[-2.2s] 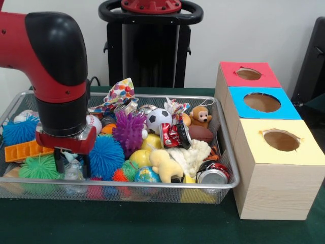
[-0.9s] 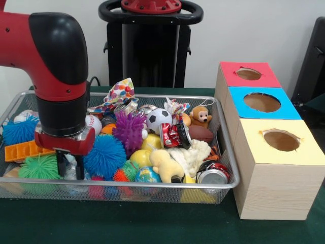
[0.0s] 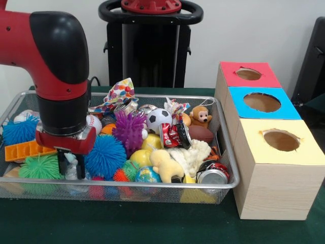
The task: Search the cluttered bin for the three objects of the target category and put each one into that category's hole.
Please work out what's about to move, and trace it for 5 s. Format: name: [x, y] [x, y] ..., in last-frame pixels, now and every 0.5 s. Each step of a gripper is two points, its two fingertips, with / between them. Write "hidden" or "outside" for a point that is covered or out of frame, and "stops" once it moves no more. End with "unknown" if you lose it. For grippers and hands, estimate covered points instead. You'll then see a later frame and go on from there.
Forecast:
crushed clear plastic bottle: [75, 178] [80, 175] [83, 167] [90, 162] [100, 156] [115, 143] [131, 126] [158, 115] [188, 108] [211, 102] [231, 94]
blue spiky ball: [105, 157] [110, 155] [115, 153] [117, 153] [106, 156] [95, 159] stops
gripper: [75, 177]/[66, 175] [81, 173]/[72, 172] [83, 165]/[74, 163] [87, 156]/[77, 154] [96, 152]/[86, 150] [113, 139]/[103, 137] [126, 120]/[116, 118] [154, 107]/[143, 105] [185, 100]/[174, 98] [209, 95]/[198, 92] [230, 86]/[220, 84]

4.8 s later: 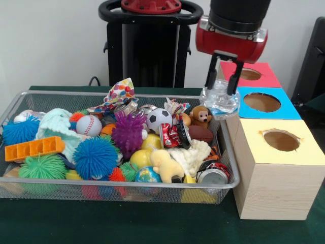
crushed clear plastic bottle: [220, 100] [241, 89] [253, 83] [253, 90] [254, 95] [257, 94] [258, 94] [260, 94] [264, 95] hidden hidden
gripper: [217, 92]/[206, 90] [239, 81]/[229, 79] [252, 73]/[242, 71] [253, 80]/[243, 78] [253, 87]/[243, 85] [257, 85]/[248, 83] [257, 85]/[248, 83] [259, 85]/[250, 83] [264, 86]/[255, 84] [267, 88]/[248, 83] [262, 90]/[243, 84]

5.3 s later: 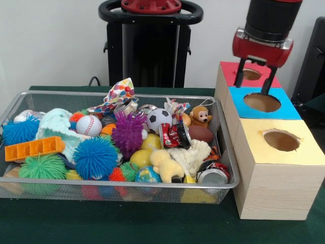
purple spiky toy: [129, 133] [129, 133] [129, 133] [129, 133] [129, 133] [129, 133] [129, 133] [129, 133] [127, 134] [124, 134] [111, 136]
mint green cloth: [59, 134] [59, 134] [59, 134] [59, 134] [59, 134] [59, 134] [59, 134] [59, 134] [59, 134] [58, 133] [53, 131]
blue spiky ball: [95, 158] [95, 158] [95, 158] [95, 158] [95, 158] [95, 158] [95, 158] [95, 158] [94, 159] [89, 160] [72, 168]
white baseball: [89, 126] [89, 126] [89, 126] [89, 126] [89, 126] [89, 126] [89, 126] [89, 126] [87, 127] [84, 128] [72, 129]
small soccer ball: [159, 121] [159, 121] [159, 121] [159, 121] [159, 121] [159, 121] [159, 121] [159, 121] [157, 120] [154, 120] [139, 123]
small orange basketball: [110, 133] [110, 133] [110, 133] [110, 133] [110, 133] [110, 133] [110, 133] [110, 133] [109, 134] [105, 135] [89, 140]
crushed silver can: [147, 112] [147, 112] [147, 112] [147, 112] [147, 112] [147, 112] [147, 112] [147, 112] [145, 113] [143, 113] [127, 107]
crushed red and black can: [175, 135] [175, 135] [175, 135] [175, 135] [175, 135] [175, 135] [175, 135] [175, 135] [174, 135] [169, 135] [159, 138]
gripper: [259, 91]/[239, 86] [226, 98]/[207, 91] [194, 106]/[177, 98] [176, 106]/[160, 98] [180, 101]/[165, 94] [189, 100]/[175, 93] [192, 108]/[179, 101] [193, 112]/[179, 105] [183, 114]/[170, 107] [175, 114]/[163, 107] [161, 117]/[149, 110]

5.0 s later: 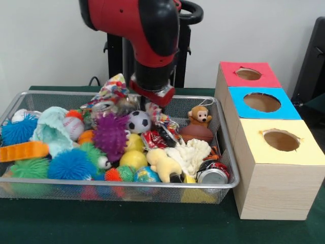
purple spiky toy: [111, 136] [90, 133] [77, 131] [76, 131] [78, 132] [81, 132] [82, 129] stops
mint green cloth: [53, 131] [37, 126] [30, 127] [29, 127] [30, 127] [33, 127] [36, 126] stops
blue spiky ball: [72, 168] [61, 170] stops
blue spiky ball: [19, 132] [14, 134] stops
white baseball: [72, 129] [51, 122] [40, 113] [39, 113] [40, 114] [47, 115] [53, 116] stops
small soccer ball: [139, 123] [107, 125] [90, 123] [89, 123] [90, 124] [97, 126] [102, 129] stops
small orange basketball: [89, 140] [60, 142] [56, 141] [56, 142] [57, 142] [60, 143] stops
crushed silver can: [127, 107] [95, 101] [139, 96] [187, 93] [196, 94] stops
crushed red and black can: [159, 138] [144, 144] [147, 141] [147, 141] [148, 141] [155, 139] [172, 133] [187, 124] [194, 120] [194, 120] [189, 128]
gripper: [156, 118]/[144, 111] [124, 122]/[111, 114] [99, 132]/[86, 124] [101, 132]/[88, 124] [103, 133]/[90, 125] [113, 133]/[100, 126] [139, 133]/[126, 127] [165, 132]/[151, 126] [172, 134]/[158, 128] [170, 133]/[156, 127] [161, 123]/[147, 116]

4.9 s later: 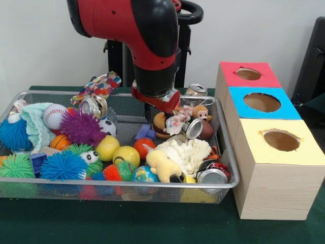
purple spiky toy: [83, 129] [83, 129] [83, 129] [83, 129] [83, 129] [83, 129] [83, 129] [83, 129] [84, 129] [94, 127] [113, 123]
mint green cloth: [37, 126] [37, 126] [37, 126] [37, 126] [37, 126] [37, 126] [34, 130] [34, 132] [36, 132] [46, 133] [64, 136]
blue spiky ball: [15, 134] [15, 134] [15, 134] [15, 134] [15, 134] [15, 134] [15, 134] [15, 134] [17, 134] [26, 137] [44, 139]
white baseball: [55, 117] [55, 117] [55, 117] [55, 117] [55, 117] [55, 117] [55, 117] [55, 117] [57, 117] [67, 118] [85, 118]
small soccer ball: [105, 130] [105, 130] [105, 130] [105, 130] [105, 130] [105, 130] [105, 130] [105, 130] [105, 130] [113, 130] [126, 130]
small orange basketball: [61, 145] [61, 145] [61, 145] [61, 145] [61, 145] [61, 145] [61, 145] [62, 145] [63, 145] [76, 146] [99, 144]
gripper: [163, 126]/[149, 120] [154, 114]/[140, 108] [126, 109]/[113, 102] [82, 106]/[70, 98] [43, 104]/[32, 95] [35, 113]/[24, 104] [42, 126]/[31, 118] [43, 139]/[32, 131] [45, 139]/[33, 131] [55, 141]/[43, 134] [77, 146]/[64, 139]

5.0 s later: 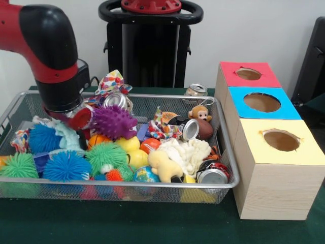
purple spiky toy: [113, 123] [120, 122] [125, 121] [130, 121] [134, 120] [139, 119] [143, 117] [145, 117] [147, 116] [151, 116] [151, 117]
mint green cloth: [64, 136] [74, 137] [79, 137] [85, 138] [90, 139] [94, 139] [97, 137] [99, 136] [99, 136] [100, 136] [95, 135]
blue spiky ball: [44, 139] [54, 137] [62, 136] [68, 134] [75, 133] [79, 132] [82, 131] [83, 131] [84, 131] stops
white baseball: [85, 118] hidden hidden hidden hidden [101, 115] [102, 114] stops
small orange basketball: [99, 144] [108, 143] [114, 142] [119, 142] [123, 142] [127, 141] [130, 139] [132, 138] [133, 137] [139, 137] [136, 138]
crushed red and black can: [185, 129] [187, 126] [188, 124] [189, 123] [190, 122] [190, 121] [190, 121] [190, 120] [190, 120] [192, 115] [192, 114]
gripper: [78, 146]/[66, 139] [92, 148]/[80, 141] [99, 148]/[88, 141] [107, 150]/[96, 143] [112, 151]/[102, 143] [118, 149]/[108, 140] [122, 144]/[113, 135] [125, 142]/[115, 133] [126, 141]/[117, 132] [123, 135]/[122, 133] [120, 134]/[120, 134]

